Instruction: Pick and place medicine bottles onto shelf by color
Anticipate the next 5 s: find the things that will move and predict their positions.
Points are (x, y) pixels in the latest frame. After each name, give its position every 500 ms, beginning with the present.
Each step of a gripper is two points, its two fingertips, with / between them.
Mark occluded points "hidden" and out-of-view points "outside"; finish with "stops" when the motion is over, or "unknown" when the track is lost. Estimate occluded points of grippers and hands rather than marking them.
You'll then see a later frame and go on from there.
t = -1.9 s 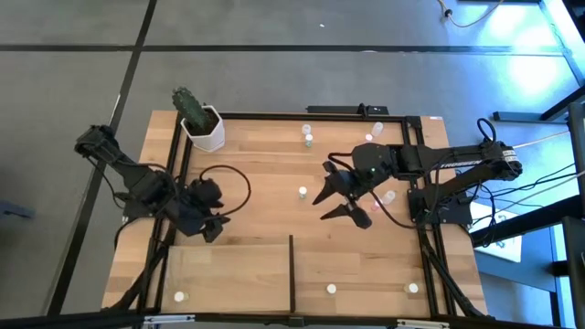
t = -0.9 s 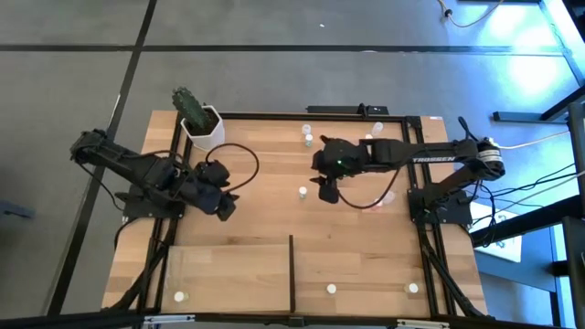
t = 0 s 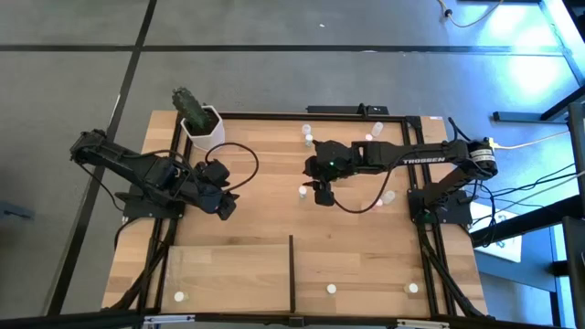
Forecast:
robot's left gripper: (230, 185)/(239, 196) (230, 185)/(239, 196) (230, 185)/(239, 196) (230, 185)/(239, 196) (246, 181)/(249, 195) (272, 175)/(272, 189) (296, 182)/(295, 195) (302, 185)/(301, 198) stops
robot's right gripper: (303, 185)/(304, 174) (303, 191)/(302, 175) (303, 198)/(300, 185) (303, 198)/(300, 184) (299, 185)/(298, 170) (308, 171)/(309, 155) (307, 159)/(308, 143) stops

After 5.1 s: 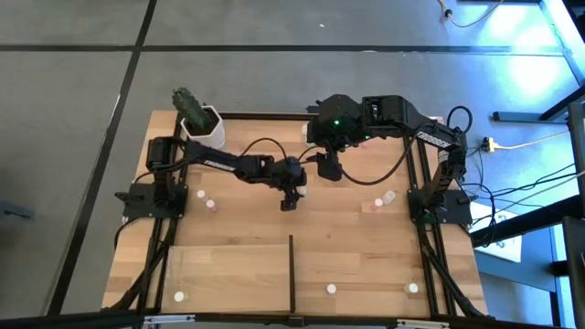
white-capped bottle with teal contents: (303, 193) (303, 193) (303, 193) (302, 192) (296, 188) (284, 186) (252, 195) (231, 227) (219, 260) (205, 278) (197, 279)
robot's left gripper: (303, 183)/(303, 197) (304, 187)/(303, 199) (304, 188)/(303, 196) (304, 189)/(303, 195) (301, 189)/(301, 195) (287, 182)/(288, 188) (256, 191)/(258, 198) (237, 225)/(238, 233) (225, 257)/(226, 265) (209, 279)/(208, 287) (202, 277)/(199, 286)
robot's right gripper: (307, 160)/(308, 143) (307, 160)/(308, 143) (307, 160)/(308, 143) (307, 160)/(308, 143) (307, 160)/(309, 143) (308, 164)/(308, 147) (312, 173)/(309, 157) (312, 180)/(308, 164) (312, 181)/(308, 164) stops

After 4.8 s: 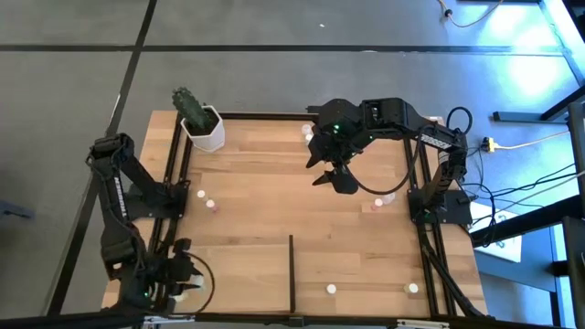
white-capped bottle with teal contents: (196, 281) (200, 278) (201, 286) (201, 293) stops
robot's left gripper: (202, 277)/(200, 286) (206, 274)/(204, 283) (205, 287)/(203, 296) (206, 290)/(204, 299) (205, 289)/(203, 297) (205, 288)/(203, 296) (205, 285)/(203, 297) (204, 283)/(201, 299) (200, 276)/(196, 291) (218, 225)/(220, 239) (231, 193)/(239, 200)

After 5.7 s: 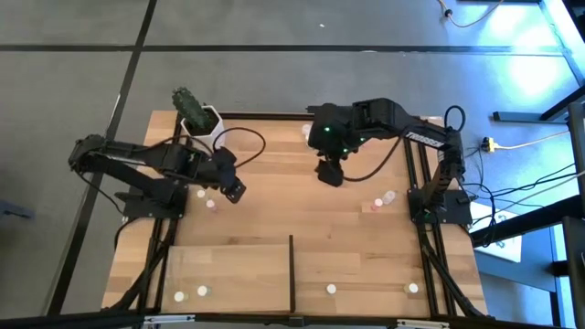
robot's left gripper: (233, 176)/(241, 184) (232, 169)/(242, 174) (232, 167)/(242, 173) (232, 167)/(242, 173) (232, 167)/(242, 173) (236, 164)/(246, 170) stops
robot's right gripper: (318, 172)/(320, 157) (348, 177)/(352, 162) (332, 180)/(338, 167) (319, 169)/(326, 157) (324, 162)/(331, 152) (320, 156)/(328, 146) (307, 155)/(314, 145) (309, 151)/(317, 142) (310, 151)/(318, 142) (309, 150)/(317, 141) (305, 147)/(313, 139)

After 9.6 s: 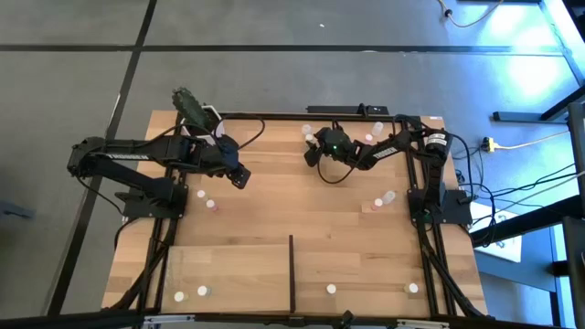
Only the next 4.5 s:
white-capped bottle with teal contents: (309, 141) (309, 140) (308, 141) (307, 143) (292, 155) (279, 170) (278, 179) (277, 186) (278, 190) (278, 191)
robot's right gripper: (307, 141)/(314, 135) (308, 141)/(313, 136) (309, 140)/(313, 137) (306, 144)/(309, 140) (290, 158)/(293, 153) (279, 174)/(280, 168) (277, 182)/(278, 176) (276, 188)/(277, 182) stops

